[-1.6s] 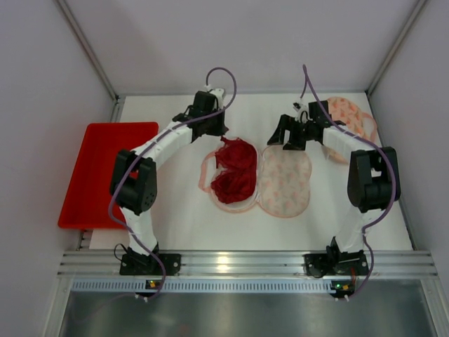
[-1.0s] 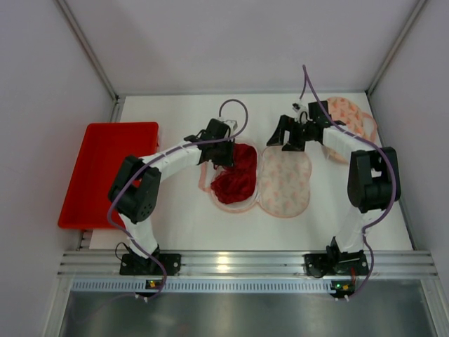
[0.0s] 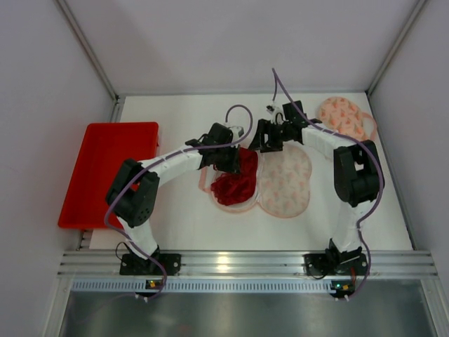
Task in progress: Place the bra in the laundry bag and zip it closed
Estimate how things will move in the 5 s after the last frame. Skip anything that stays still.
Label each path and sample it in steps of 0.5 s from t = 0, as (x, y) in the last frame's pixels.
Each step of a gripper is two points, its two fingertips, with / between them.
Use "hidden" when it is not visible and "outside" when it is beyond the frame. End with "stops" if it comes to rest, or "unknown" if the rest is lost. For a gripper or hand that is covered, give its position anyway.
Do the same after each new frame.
robot's left gripper: (239, 172)/(239, 172) (239, 173)/(239, 173) (238, 174)/(238, 174) (238, 174)/(238, 174) (232, 162)/(241, 165) (206, 142)/(216, 144) (193, 145)/(202, 145) (190, 145)/(200, 145) (189, 147)/(199, 147) (227, 182)/(231, 190) (244, 202)/(245, 211)
robot's right gripper: (248, 150)/(259, 152) (252, 154)/(254, 154) (254, 152)/(254, 152) (256, 156)/(256, 156) (257, 155)/(260, 155) (283, 144)/(298, 144) (313, 180)/(321, 183) (307, 189)/(314, 191) (308, 186)/(308, 186) (306, 178)/(306, 178) (305, 180)/(305, 180)

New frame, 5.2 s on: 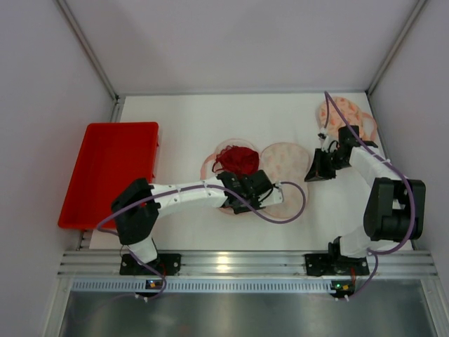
peach patterned mesh laundry bag: (258, 178) (258, 178) (258, 178) (258, 178) (257, 179) (251, 179) (241, 177) (236, 175) stops
robot's left gripper: (240, 199)/(241, 207) (238, 198)/(239, 204) (244, 205)/(244, 205) (251, 202)/(251, 202) (243, 185)/(245, 192) (236, 179)/(240, 189) (199, 169)/(206, 171) (207, 184)/(210, 184) (202, 185)/(209, 183) (206, 180)/(212, 179) (214, 188)/(215, 188)
robot's right gripper: (305, 180)/(305, 180) (305, 180)/(305, 180) (305, 181)/(305, 181) (305, 181)/(305, 181) (303, 182)/(303, 182) (297, 174)/(297, 174) (261, 164)/(261, 164) (229, 168)/(229, 168) (215, 182)/(215, 182) (215, 181)/(215, 181) (212, 176)/(218, 178)

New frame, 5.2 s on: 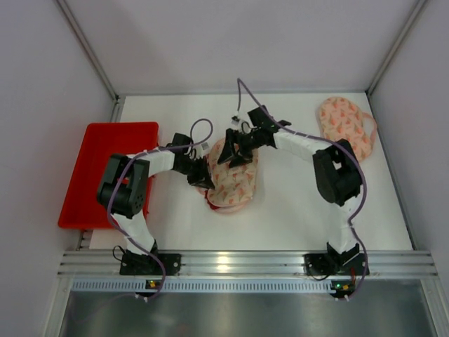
robot's left gripper: (214, 188)/(214, 188) (215, 185)/(215, 185) (215, 184)/(215, 184) (215, 184)/(215, 184) (209, 171)/(215, 172) (245, 174)/(245, 187) (259, 202)/(252, 212) (256, 199)/(250, 206) (251, 209)/(251, 209) (242, 221)/(242, 221) (249, 213)/(249, 213)
robot's right gripper: (219, 163)/(230, 166) (255, 179)/(266, 185) (248, 180)/(254, 186) (249, 181)/(254, 188) (247, 185)/(247, 185) (249, 189)/(249, 189) (249, 190)/(249, 190) (249, 191)/(249, 191) (250, 187)/(250, 187) (250, 186)/(250, 186) (255, 180)/(265, 185)

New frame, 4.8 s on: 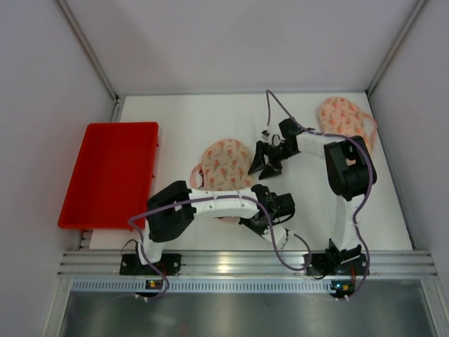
dark red bra: (222, 180) (223, 177) (218, 182) (215, 183) stops
peach patterned mesh laundry bag: (225, 179) (225, 173) (220, 177) (218, 180) (219, 180) (219, 180) (216, 178) stops
robot's left gripper: (244, 220)/(244, 220) (250, 209)/(250, 209) (247, 215)/(247, 215) (252, 216)/(250, 222) (244, 164)/(248, 191) (211, 176)/(218, 201) (220, 187)/(217, 211) (232, 185)/(227, 208) (230, 190)/(225, 211) (228, 183)/(227, 205) (233, 180)/(232, 201)
robot's right gripper: (249, 174)/(259, 179) (253, 192)/(260, 197) (254, 192)/(254, 192) (255, 188)/(257, 190) (262, 174)/(273, 182) (251, 195)/(262, 203) (249, 197)/(250, 197) (249, 196)/(249, 196) (247, 196)/(248, 196) (249, 198)/(249, 198) (249, 200)/(250, 200)

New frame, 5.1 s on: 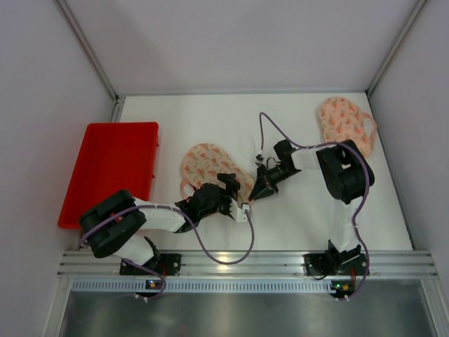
robot's left gripper: (236, 175)/(236, 196) (240, 173)/(240, 194) (228, 181)/(227, 204) (253, 206)/(245, 216) (249, 208)/(240, 216) (247, 205)/(241, 211) (238, 211)/(238, 211) (223, 222)/(223, 223) (249, 196)/(244, 206) (248, 194)/(242, 203) (244, 203)/(238, 210)
robot's right gripper: (249, 200)/(249, 200) (246, 198)/(247, 200) (247, 198)/(247, 198) (246, 197)/(246, 197) (245, 196)/(245, 197) (245, 198)/(246, 198) (246, 198)/(247, 198) (249, 189)/(250, 189) (247, 196)/(247, 197) stops

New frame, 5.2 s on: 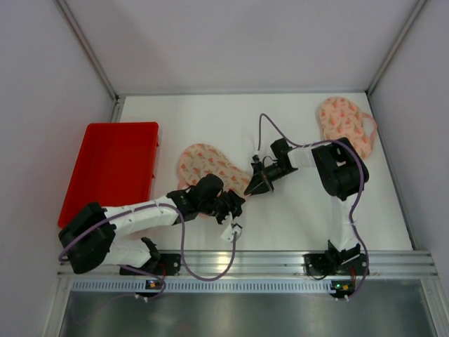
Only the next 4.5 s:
dark red bra: hidden hidden (208, 180) (208, 180) hidden (217, 171) hidden hidden hidden hidden
peach patterned mesh laundry bag: (211, 179) (211, 180) (210, 180) (210, 180) (211, 178) (217, 170) (223, 165) (227, 163) (226, 161) (226, 159)
robot's left gripper: (245, 202)/(239, 209) (244, 203)/(240, 208) (245, 204)/(244, 206) (241, 205)/(241, 205) (231, 210)/(231, 210) (224, 214)/(224, 214) (227, 204)/(227, 209) (222, 179)/(228, 183) (217, 201)/(224, 202) (226, 196)/(233, 196)
robot's right gripper: (244, 195)/(244, 196) (244, 198)/(244, 198) (244, 198)/(244, 198) (243, 198)/(244, 199) (246, 195)/(246, 195) (250, 188)/(250, 188) (255, 178)/(263, 182) (263, 181)/(272, 188) (247, 182)/(251, 187) (246, 182)/(246, 182)

